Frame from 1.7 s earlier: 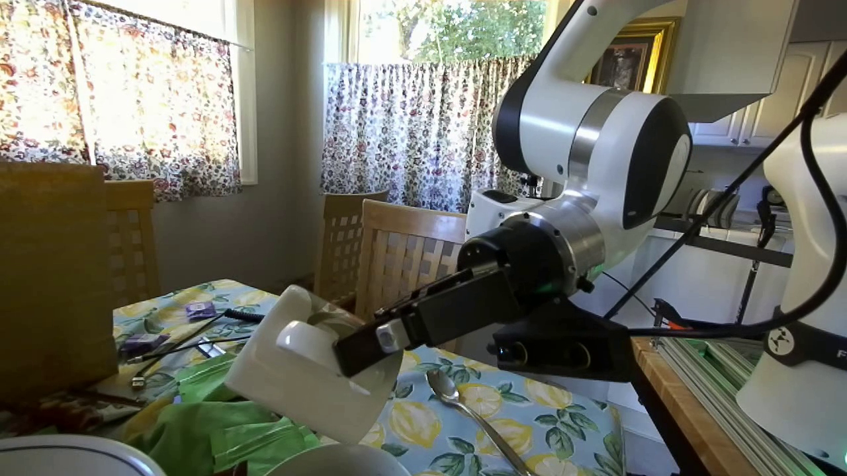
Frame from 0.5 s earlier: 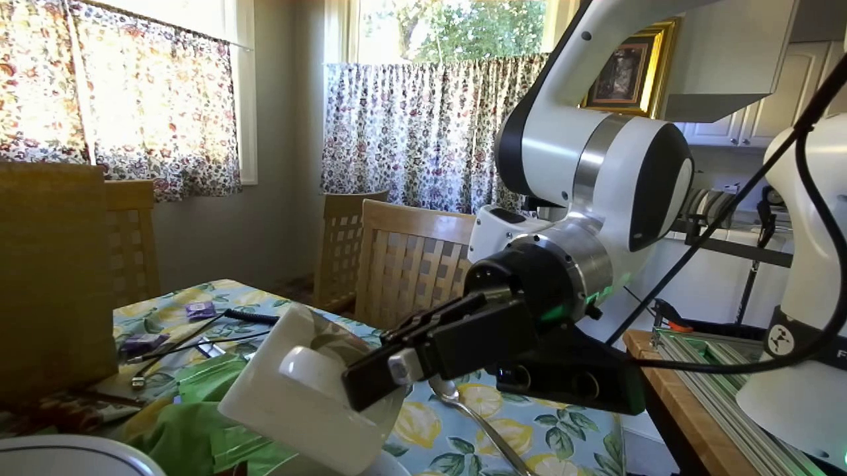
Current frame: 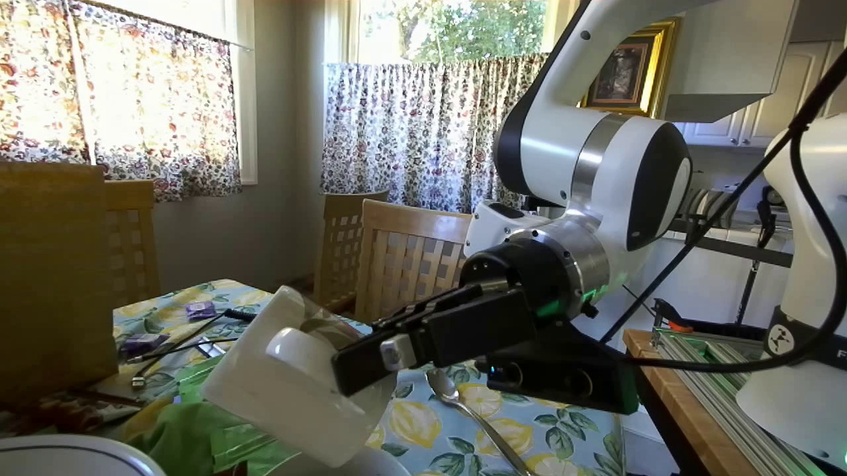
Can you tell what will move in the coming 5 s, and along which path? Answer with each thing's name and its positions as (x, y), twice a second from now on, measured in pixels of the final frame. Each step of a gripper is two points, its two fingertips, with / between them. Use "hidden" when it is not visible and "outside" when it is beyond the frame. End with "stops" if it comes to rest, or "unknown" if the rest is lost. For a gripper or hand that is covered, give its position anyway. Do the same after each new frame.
white floral mug: (300, 376) (304, 391) (294, 385) (291, 356) (320, 373) (334, 310) (360, 276) (363, 277) (363, 292) (359, 301) (367, 331)
gripper: (334, 384)/(341, 387) (343, 413)/(351, 418) (337, 412)/(346, 418) (325, 366)/(332, 369) (351, 403)/(356, 407) (344, 311)/(347, 312) (360, 266)/(360, 264) (342, 251)/(339, 248) (324, 264)/(318, 259) (316, 267)/(309, 261) (319, 304)/(312, 297)

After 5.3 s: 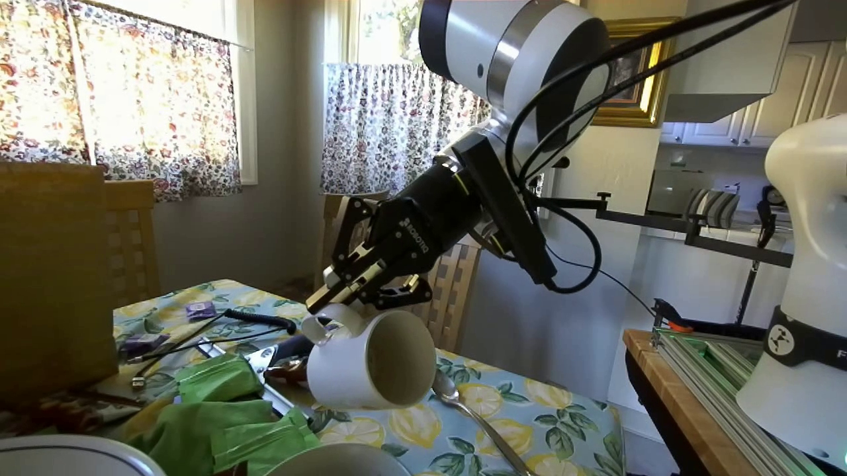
white floral mug: (369, 357) (387, 338) (394, 338) (400, 339) (410, 340) (415, 355) (401, 371) (396, 398) (384, 401) (379, 402) (377, 402)
gripper: (319, 319)/(312, 312) (338, 302)/(331, 296) (342, 310)/(335, 304) (345, 310)/(337, 305) (355, 316)/(347, 311) (364, 335)/(356, 331) (348, 347)/(340, 342) (348, 381)/(340, 378) (334, 382)/(326, 378) (329, 384)/(320, 379) (341, 378)/(297, 353)

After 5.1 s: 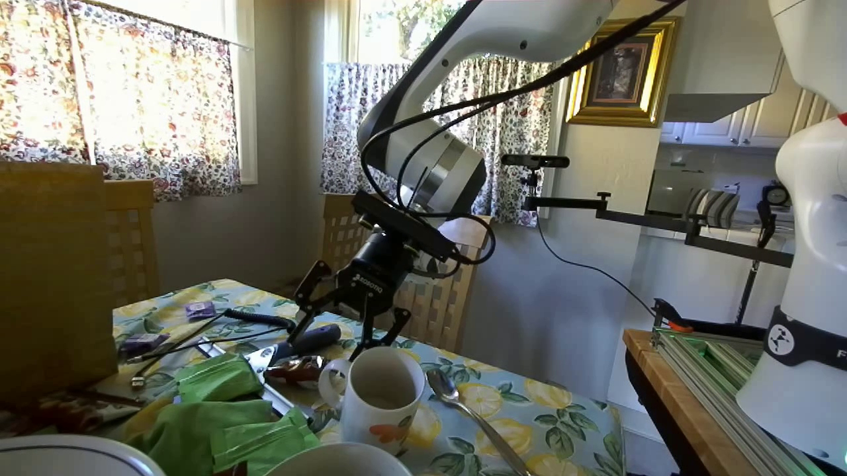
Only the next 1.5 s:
gripper: (344, 377)/(296, 349) (355, 362)/(296, 327) (324, 334)/(268, 296) (296, 282)/(227, 234)

